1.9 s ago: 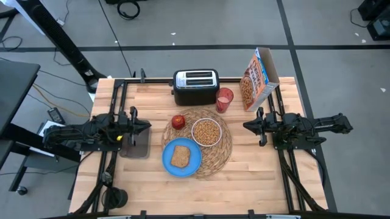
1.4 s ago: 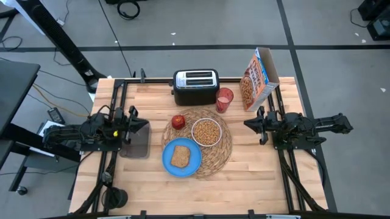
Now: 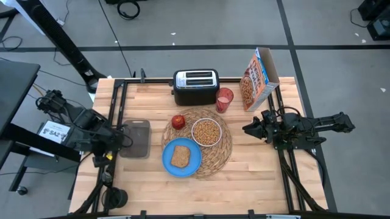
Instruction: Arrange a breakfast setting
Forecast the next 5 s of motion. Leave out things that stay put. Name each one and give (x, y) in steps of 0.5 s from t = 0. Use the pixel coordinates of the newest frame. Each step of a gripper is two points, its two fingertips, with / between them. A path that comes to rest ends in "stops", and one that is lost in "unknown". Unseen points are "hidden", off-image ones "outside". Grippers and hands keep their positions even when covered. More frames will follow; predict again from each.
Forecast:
dark metal spoon: (111, 187) (111, 187) (111, 187) (111, 188) (112, 190) (111, 189) (110, 190) (114, 176) (169, 158) (214, 138) (222, 136)
robot's left gripper: (101, 163)/(102, 168) (103, 168)/(103, 173) (107, 172)/(106, 177) (105, 178)/(103, 181) (103, 182)/(103, 183) (104, 185)/(103, 185) (100, 186)/(99, 187) (101, 173)/(101, 173) (150, 162)/(150, 162) (191, 147)/(191, 147) (201, 133)/(201, 133)
robot's right gripper: (244, 131)/(242, 128) (243, 129)/(241, 127) (243, 129)/(241, 127) (243, 129)/(241, 127) (243, 129)/(241, 127) (243, 129)/(242, 127) (243, 129)/(242, 127) (245, 124)/(242, 122) (236, 134)/(233, 129) (241, 147)/(242, 142) (249, 137)/(250, 138)

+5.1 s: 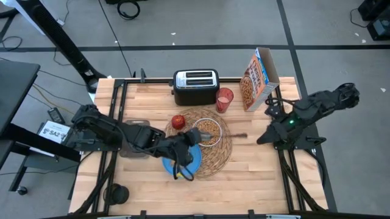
dark metal spoon: (224, 136) (226, 159) (226, 165) (227, 165) (228, 162) (231, 157) (230, 151) (224, 145) stops
robot's left gripper: (201, 134)/(200, 134) (204, 148)/(203, 148) (204, 154)/(204, 154) (206, 152)/(205, 152) (194, 143)/(189, 149) (170, 138)/(170, 147) (166, 145)/(168, 154) (167, 144)/(169, 153) (168, 144)/(170, 153) (172, 144)/(174, 153) (193, 147)/(193, 151)
robot's right gripper: (254, 143)/(254, 142) (224, 145)/(225, 141) (207, 158)/(207, 154) (206, 157)/(206, 157) (217, 144)/(217, 144) (234, 138)/(235, 138) (227, 134)/(228, 134) (223, 131)/(224, 131) (222, 131)/(224, 131) (224, 130)/(227, 130) (226, 134)/(227, 132)

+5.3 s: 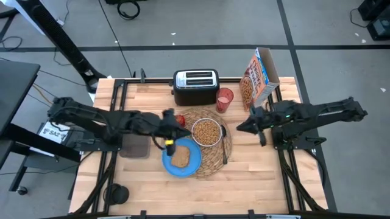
robot's left gripper: (193, 135)/(193, 136) (174, 123)/(175, 125) (168, 114)/(168, 116) (156, 118)/(156, 119) (151, 125)/(151, 127) stops
robot's right gripper: (234, 130)/(234, 130) (255, 118)/(254, 117) (254, 119)/(253, 117) (253, 127)/(253, 126) (244, 133)/(244, 132) stops

